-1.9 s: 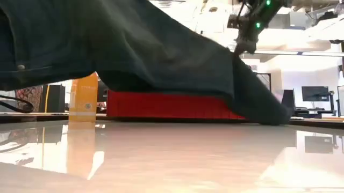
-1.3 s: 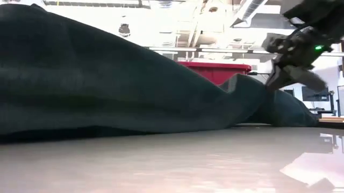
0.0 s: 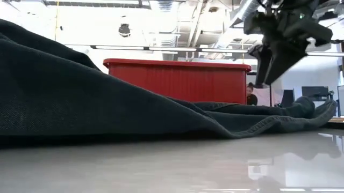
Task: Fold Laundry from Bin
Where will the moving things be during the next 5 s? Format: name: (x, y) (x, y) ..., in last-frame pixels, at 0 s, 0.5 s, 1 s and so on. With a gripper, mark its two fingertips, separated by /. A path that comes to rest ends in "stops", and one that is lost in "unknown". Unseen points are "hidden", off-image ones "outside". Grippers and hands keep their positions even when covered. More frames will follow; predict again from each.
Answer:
dark blue jeans: (118, 101) (118, 106) (121, 108) (137, 108) (132, 112) (130, 104) (128, 97) (126, 90) (126, 84) stops
left gripper: outside outside outside outside outside outside outside (47, 47)/(51, 45) (67, 33)/(72, 32) stops
right gripper: (258, 86)/(268, 85) (256, 114)/(270, 118) (264, 96)/(267, 96) (316, 85)/(318, 85) (342, 95)/(343, 95) (276, 66)/(279, 67) (211, 36)/(214, 38) (158, 15)/(162, 19) (154, 24)/(162, 36) (156, 26)/(163, 40) (149, 46)/(153, 51)

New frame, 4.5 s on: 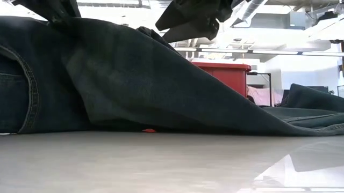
dark blue jeans: (126, 83) (126, 83) (126, 83) (131, 83) (135, 83) (135, 84) (135, 84) (137, 85) (137, 87) (135, 82) (140, 78)
left gripper: (69, 31)/(74, 29) (69, 31)/(74, 30) (76, 30)/(82, 29) outside outside outside outside outside outside outside outside
right gripper: (156, 26)/(163, 40) (149, 46)/(153, 51) (145, 43)/(147, 46) (154, 39)/(156, 41) (162, 37)/(164, 39) (165, 39)/(167, 41) (166, 39)/(168, 41) (167, 39)/(170, 41) (168, 38)/(170, 41) (172, 36)/(174, 38) (190, 32)/(192, 34)

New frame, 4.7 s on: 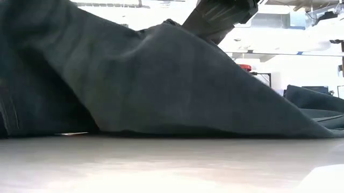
dark blue jeans: (134, 80) (144, 76) (153, 72) (139, 85) (116, 110) (118, 124) (118, 127) (119, 129) (122, 129) (117, 127) (113, 125)
right gripper: (174, 35)/(176, 37) (201, 29)/(203, 32) (228, 24)/(231, 26) (235, 25)/(239, 28) (238, 36)/(243, 41) (178, 30)/(182, 38) (160, 78)/(166, 91) (214, 119)/(221, 126) (216, 78)/(221, 82) (231, 90)/(235, 92) (241, 115)/(244, 116)

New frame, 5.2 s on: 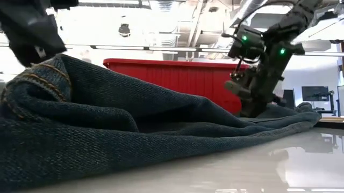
dark blue jeans: (113, 125) (107, 122) (105, 121) (105, 121) (105, 119) (106, 119) (107, 120) (107, 120) (107, 121) (107, 121) (105, 118)
left gripper: (46, 78)/(56, 72) (26, 112)/(37, 111) (17, 125)/(28, 125) (13, 123)/(24, 123) (27, 123)/(38, 123) (43, 123)/(54, 123) (43, 122)/(54, 122) (41, 123)/(52, 123) (40, 123)/(51, 123) (39, 123)/(49, 123) (46, 96)/(56, 95)
right gripper: (241, 119)/(245, 120) (234, 108)/(236, 109) (242, 100)/(244, 101) (261, 95)/(264, 96) (276, 99)/(281, 99) (270, 113)/(281, 115) (278, 94)/(298, 93) (281, 104)/(302, 105) (285, 113)/(307, 117) (287, 120)/(308, 127) (276, 122)/(281, 124)

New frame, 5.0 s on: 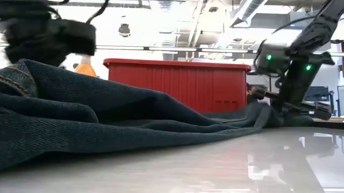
dark blue jeans: (105, 118) (116, 114) (156, 118) (167, 116) (172, 110) (169, 105) (154, 102) (146, 104) (143, 105) (142, 105) (141, 108)
left gripper: (46, 96)/(56, 95) (161, 107)/(168, 105) (218, 115)/(224, 113) (208, 88)/(213, 86) (130, 13)/(133, 12) outside outside outside outside outside (125, 71)/(131, 71)
right gripper: (276, 122)/(281, 124) (275, 69)/(278, 70) (279, 4)/(283, 5) outside outside outside (105, 13)/(113, 15) (120, 11)/(126, 12) outside outside (221, 85)/(226, 87)

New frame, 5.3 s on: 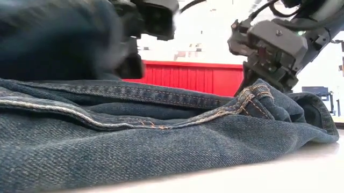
dark blue jeans: (140, 113) (141, 122) (141, 121) (141, 121) (142, 123) (143, 127) stops
left gripper: (91, 80)/(98, 80) (35, 54)/(42, 54) outside (85, 94)/(91, 94) outside outside (56, 51)/(60, 51) outside outside outside (19, 67)/(24, 69)
right gripper: (231, 103)/(235, 105) (237, 104)/(241, 106) (230, 102)/(234, 104) (227, 102)/(231, 104) (223, 97)/(227, 100) (216, 90)/(220, 93) (190, 66)/(193, 70) (187, 88)/(191, 91) (176, 77)/(180, 81) (157, 56)/(161, 62) (154, 88)/(159, 95)

